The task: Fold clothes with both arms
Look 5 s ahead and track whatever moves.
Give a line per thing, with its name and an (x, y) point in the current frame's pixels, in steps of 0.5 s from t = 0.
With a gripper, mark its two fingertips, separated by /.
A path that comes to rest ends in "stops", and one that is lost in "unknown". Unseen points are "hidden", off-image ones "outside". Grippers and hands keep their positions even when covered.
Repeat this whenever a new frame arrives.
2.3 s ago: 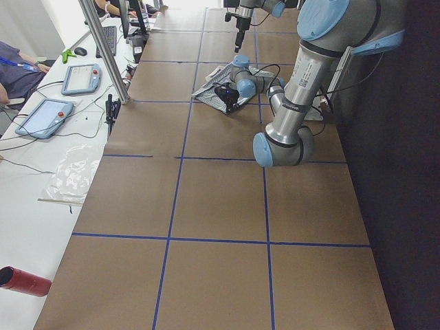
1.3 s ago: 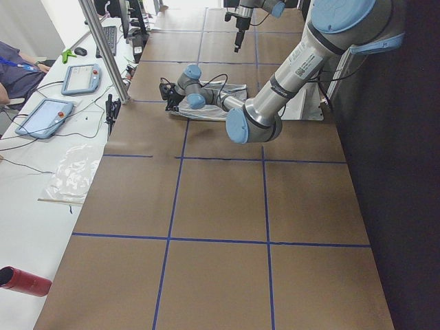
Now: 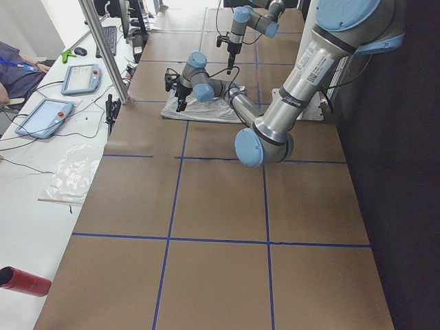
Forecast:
robot's left gripper: (180, 110)/(179, 96) (196, 102)/(195, 87) (199, 102)/(197, 87) stops
robot's right gripper: (229, 76)/(230, 68) (230, 89)/(231, 79) (234, 94)/(235, 83) (236, 93)/(236, 81) (237, 91)/(236, 79) (237, 91)/(236, 79) (235, 89)/(234, 76) (235, 82)/(233, 70) (232, 78)/(229, 66) (226, 86)/(223, 76) (227, 89)/(224, 79)

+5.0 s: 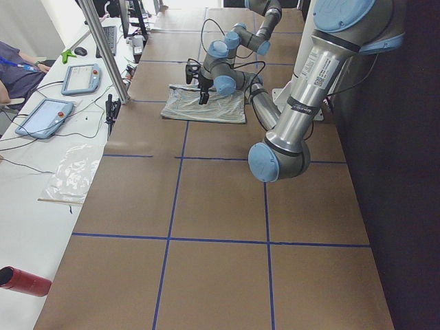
robot's right gripper: (227, 89)/(224, 79) (229, 90)/(226, 80) (232, 91)/(228, 80) (232, 89)/(229, 78) (232, 86)/(229, 75) (231, 80)/(228, 68) (226, 76)/(223, 64) (213, 87)/(211, 75) (212, 88)/(209, 77) (212, 86)/(210, 75) (212, 76)/(210, 65)

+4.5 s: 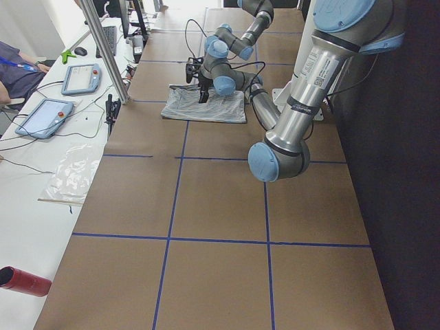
robot's left gripper: (200, 103)/(199, 88) (200, 102)/(200, 87) (201, 100)/(200, 85) (204, 98)/(203, 82) (226, 109)/(219, 96) (241, 118)/(233, 107) (242, 123)/(234, 113) (245, 124)/(237, 115) (244, 123)/(239, 118) (242, 118)/(242, 118) (242, 116)/(241, 116)
robot's right gripper: (212, 86)/(209, 74) (212, 75)/(210, 64) (206, 71)/(203, 59) (196, 79)/(194, 68) (207, 71)/(206, 63) (214, 69)/(214, 61) (215, 69)/(215, 62) (215, 69)/(215, 62) (215, 69)/(215, 61) (215, 69)/(215, 61) (218, 70)/(220, 63)

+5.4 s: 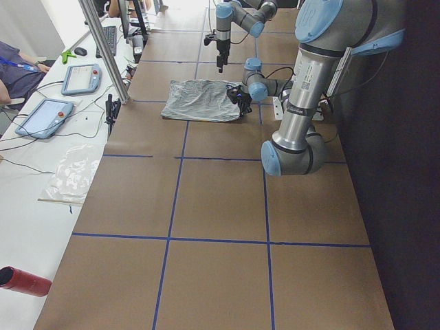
robot's left gripper: (241, 116)/(241, 116) (240, 113)/(240, 112) (241, 110)/(240, 110) (240, 110)/(240, 110) (240, 110)/(240, 110) (240, 110)/(240, 110) (240, 109)/(240, 109) (240, 109)/(240, 109) (246, 105)/(246, 105) (261, 104)/(260, 103) (256, 98)/(255, 98)
robot's right gripper: (226, 78)/(233, 71) (232, 87)/(242, 82) (233, 92)/(243, 86) (236, 94)/(246, 88) (237, 95)/(245, 89) (238, 94)/(244, 91) (238, 94)/(241, 91) (239, 93)/(239, 92) (242, 90)/(243, 90) (255, 88)/(256, 87) (245, 83)/(245, 83)

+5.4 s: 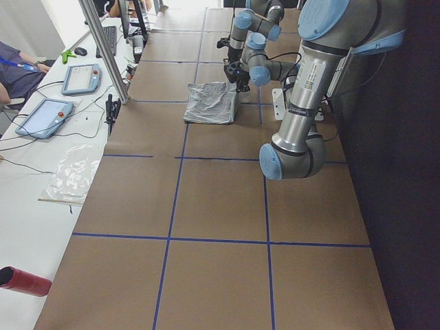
robot's left gripper: (235, 92)/(235, 92) (222, 98)/(221, 98) (212, 101)/(211, 100) (177, 110)/(171, 100) (176, 113)/(169, 99) (179, 113)/(174, 98) stops
robot's right gripper: (227, 78)/(227, 78) (207, 84)/(207, 83) (200, 87)/(201, 87) (177, 83)/(184, 79) (176, 82)/(184, 76) (194, 92)/(200, 82) (208, 100)/(209, 89) (210, 101)/(210, 90) (202, 96)/(201, 84) (189, 85)/(187, 73) (181, 81)/(179, 70)

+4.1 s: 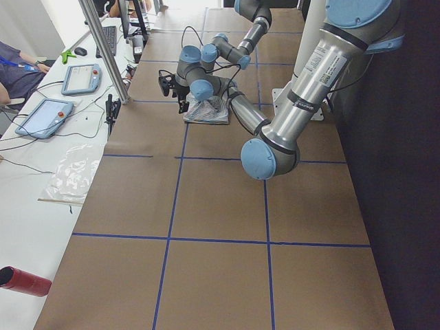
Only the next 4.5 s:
robot's left gripper: (181, 113)/(175, 98) (181, 112)/(175, 97) (181, 112)/(176, 98) (192, 111)/(190, 100) (192, 113)/(192, 104) (191, 113)/(191, 105) (192, 114)/(192, 106) (188, 115)/(189, 107) stops
robot's right gripper: (200, 94)/(198, 83) (187, 84)/(185, 72) (180, 79)/(178, 69) (172, 65)/(173, 57) (170, 60)/(171, 53) (169, 58)/(170, 51) stops

